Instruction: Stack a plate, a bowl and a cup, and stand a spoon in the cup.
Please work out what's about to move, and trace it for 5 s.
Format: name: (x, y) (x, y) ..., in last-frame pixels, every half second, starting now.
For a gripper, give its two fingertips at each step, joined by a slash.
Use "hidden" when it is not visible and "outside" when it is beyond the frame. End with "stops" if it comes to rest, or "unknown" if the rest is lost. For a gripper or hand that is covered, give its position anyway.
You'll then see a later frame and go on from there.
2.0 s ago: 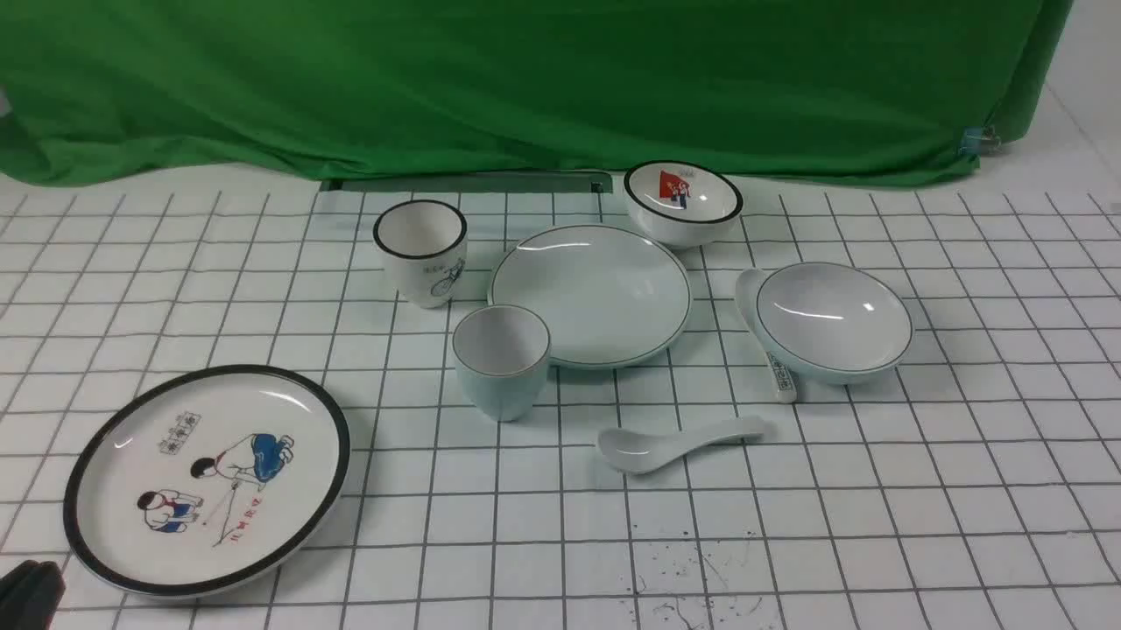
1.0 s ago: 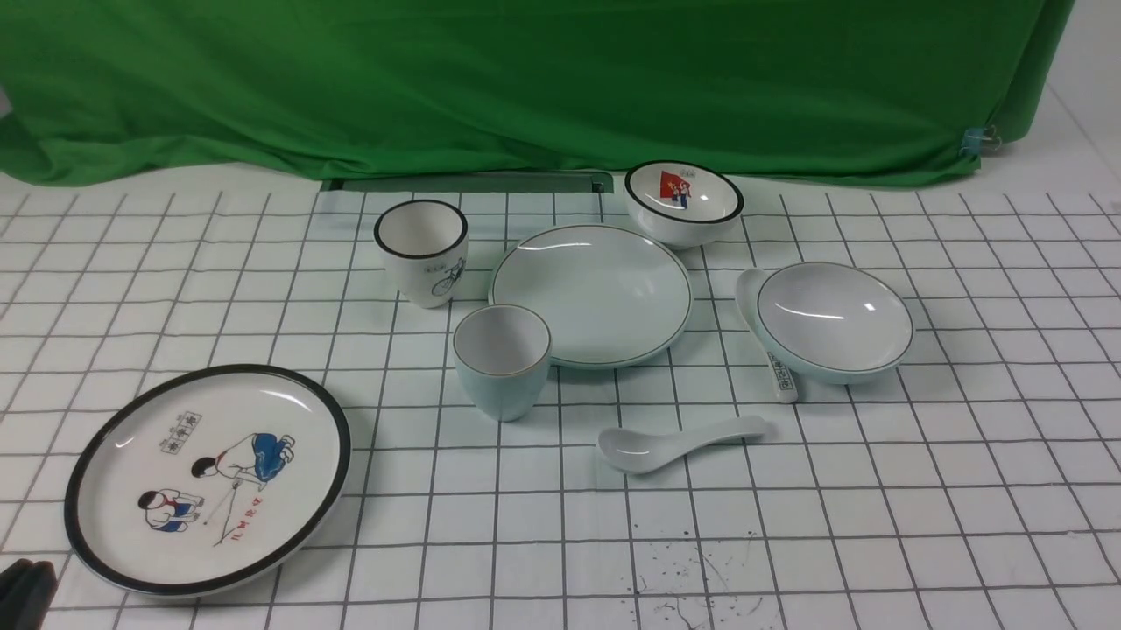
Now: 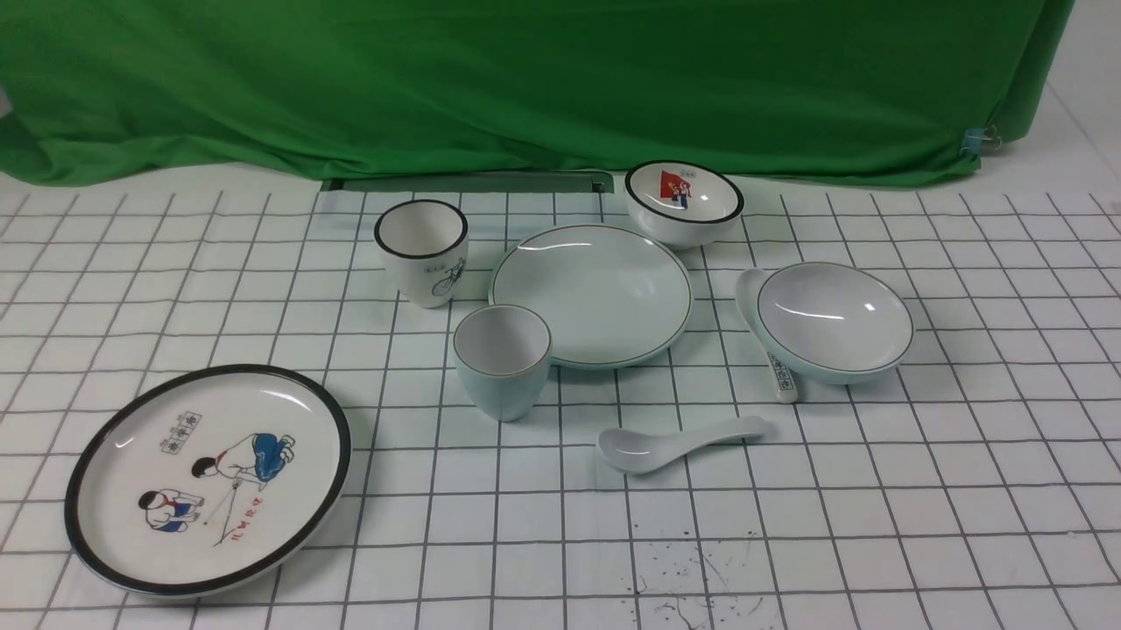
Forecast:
pale blue bowl: (834, 322) (834, 322) (834, 322) (834, 322) (834, 322) (834, 322) (834, 322) (834, 322) (834, 322) (823, 312) (689, 261)
robot's left gripper: outside outside (53, 205)/(55, 204) (374, 322)/(376, 322) (432, 286)/(437, 288) (427, 281)/(435, 283) (330, 348)/(332, 349) (323, 383)/(325, 384) stops
robot's right gripper: outside outside outside (947, 596)/(948, 595) (933, 612)/(934, 611) (918, 587)/(920, 585) (899, 550)/(902, 548) (915, 331)/(961, 320) (871, 269)/(929, 265) (871, 322)/(881, 322) (757, 179)/(766, 178)

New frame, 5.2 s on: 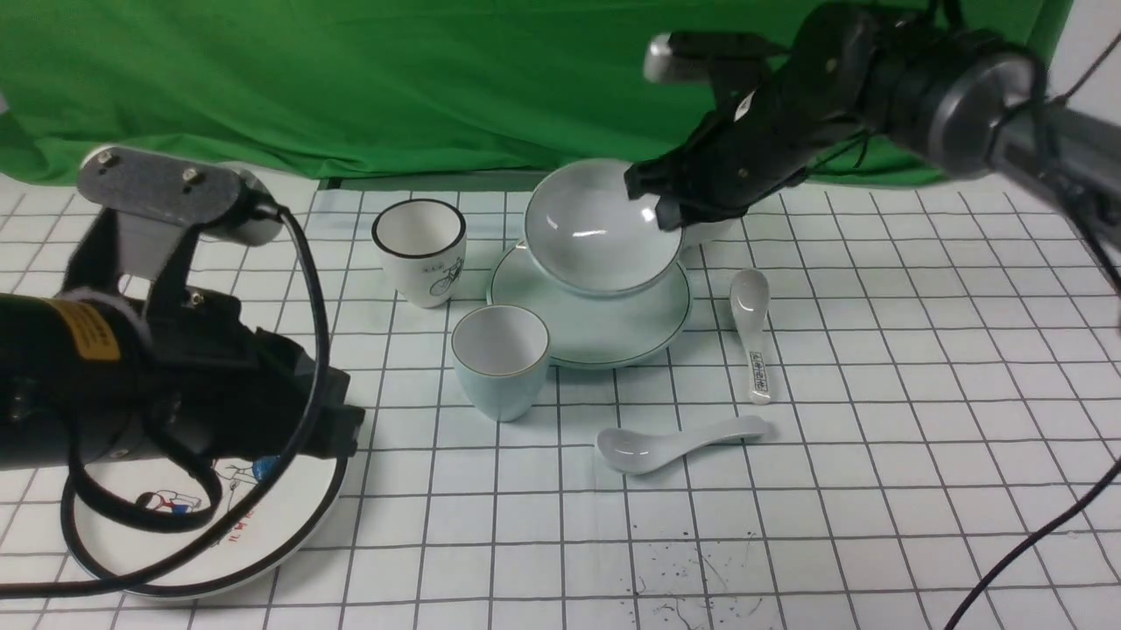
pale blue bowl: (603, 229) (587, 275) stops
pale blue cup: (501, 360) (501, 360) (501, 360) (501, 360) (519, 336) (548, 296) (578, 256) (589, 260) stops
robot's left gripper: (332, 387)/(333, 387) (339, 398)/(340, 398) (386, 331)/(397, 334) (423, 296)/(488, 318) (463, 325)/(466, 326) (541, 138)/(545, 139) (548, 223)/(551, 224) (536, 221)/(569, 228) outside (293, 322)/(293, 322) (203, 612)/(203, 612)
robot's right gripper: (663, 214)/(671, 213) (642, 255)/(658, 253) (704, 181)/(734, 168) (890, 284)/(922, 265) (910, 407)/(941, 387) (910, 394)/(939, 376) (907, 387)/(936, 368) (906, 386)/(937, 367) (865, 436)/(907, 411) (680, 443)/(714, 370) (669, 461)/(676, 394)

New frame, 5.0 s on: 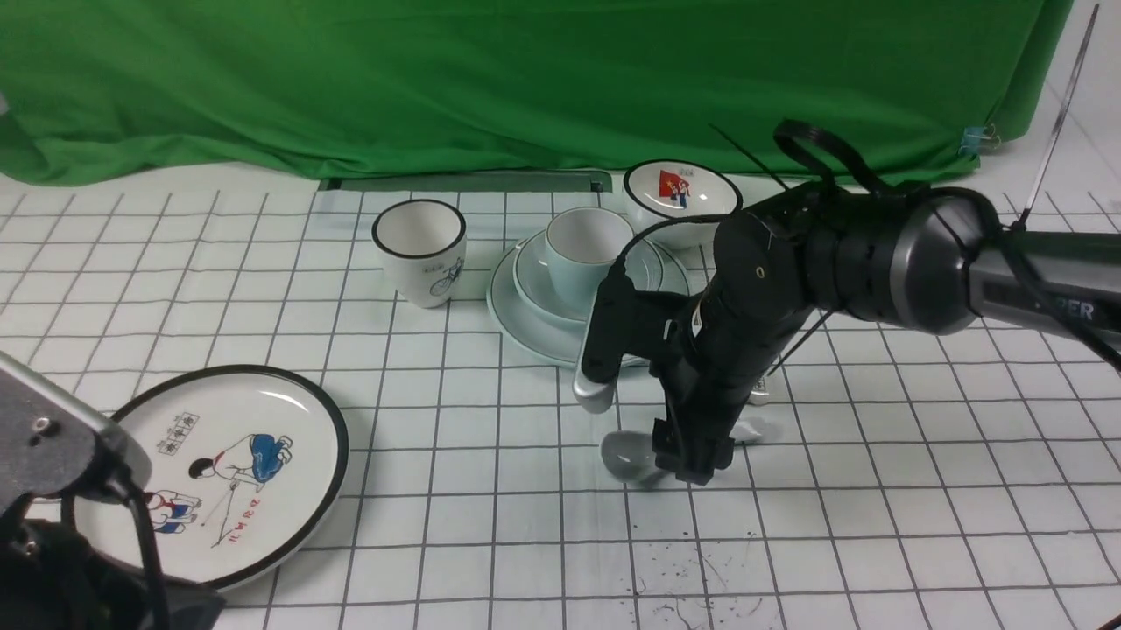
plain pale blue spoon: (680, 448) (674, 452) (668, 455) (666, 457) (666, 456) (662, 447) (657, 436) (664, 455) (695, 474) (692, 491) (709, 457)
robot's left gripper: (203, 612)/(203, 612) (240, 519)/(240, 519) (245, 471)/(245, 471) (245, 469)/(245, 469) (246, 452)/(247, 452) (247, 440)/(247, 440) stops
robot's right gripper: (669, 461)/(676, 394) (687, 505)/(700, 440) (617, 502)/(636, 436) (665, 481)/(684, 437) (707, 509)/(720, 493) (737, 396)/(750, 390) (618, 391)/(618, 390) (664, 466)/(665, 465) (679, 420)/(725, 401) (648, 439)/(698, 421) (664, 451)/(682, 441)

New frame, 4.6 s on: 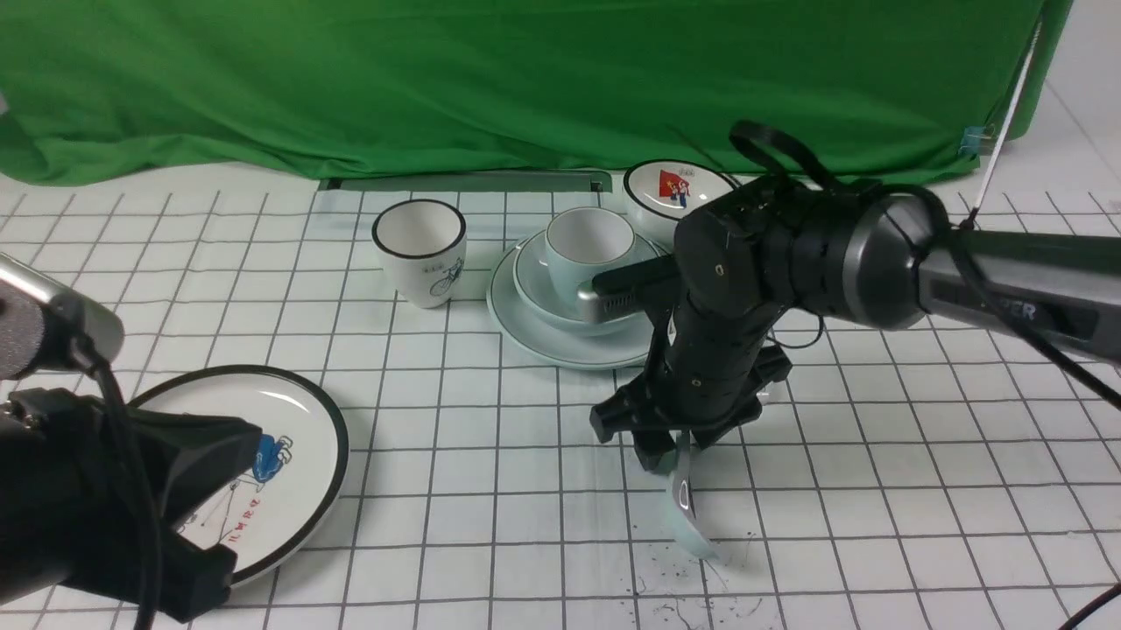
plain pale blue spoon: (688, 495) (715, 448) (592, 253) (575, 218) (571, 212) stops
robot's left gripper: (244, 441)/(244, 441) (244, 439)/(244, 439) (242, 423)/(243, 424) (246, 438)/(246, 439) (238, 443)/(238, 444) (116, 423)/(117, 423) (112, 417)/(113, 418) stops
robot's right gripper: (643, 456)/(694, 437) (663, 426)/(680, 415) (514, 116)/(534, 105) (537, 151)/(558, 140) (568, 160)/(580, 152) (931, 132)/(933, 130) (1022, 478)/(1026, 476) outside outside outside outside

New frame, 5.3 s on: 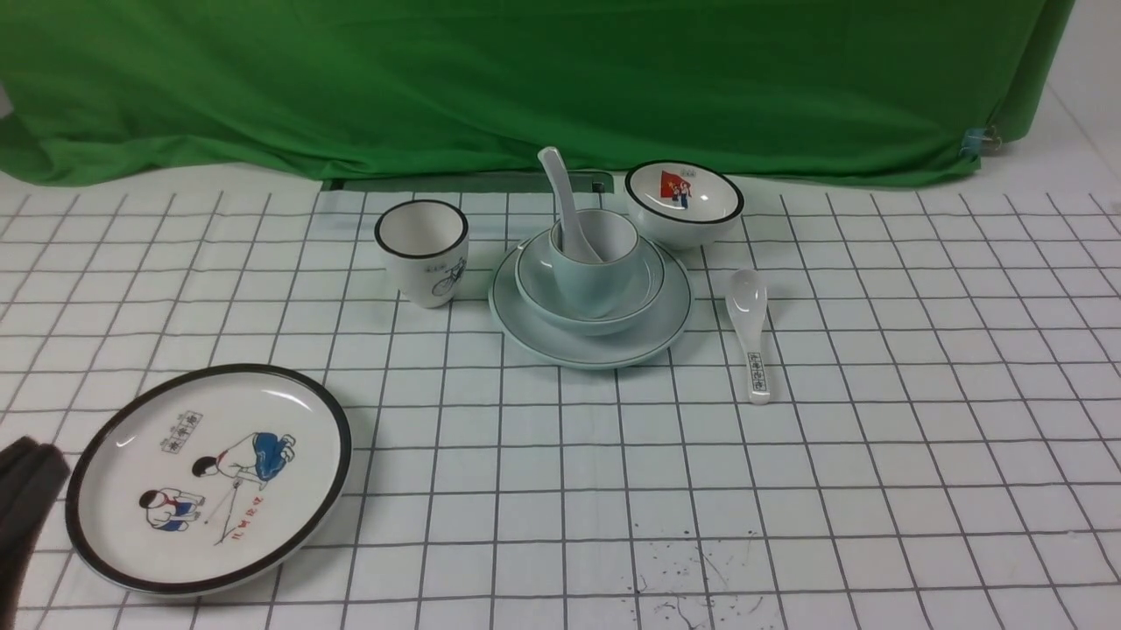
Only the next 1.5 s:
robot's left gripper: (43, 456)/(44, 456) (75, 584)/(77, 584) stops

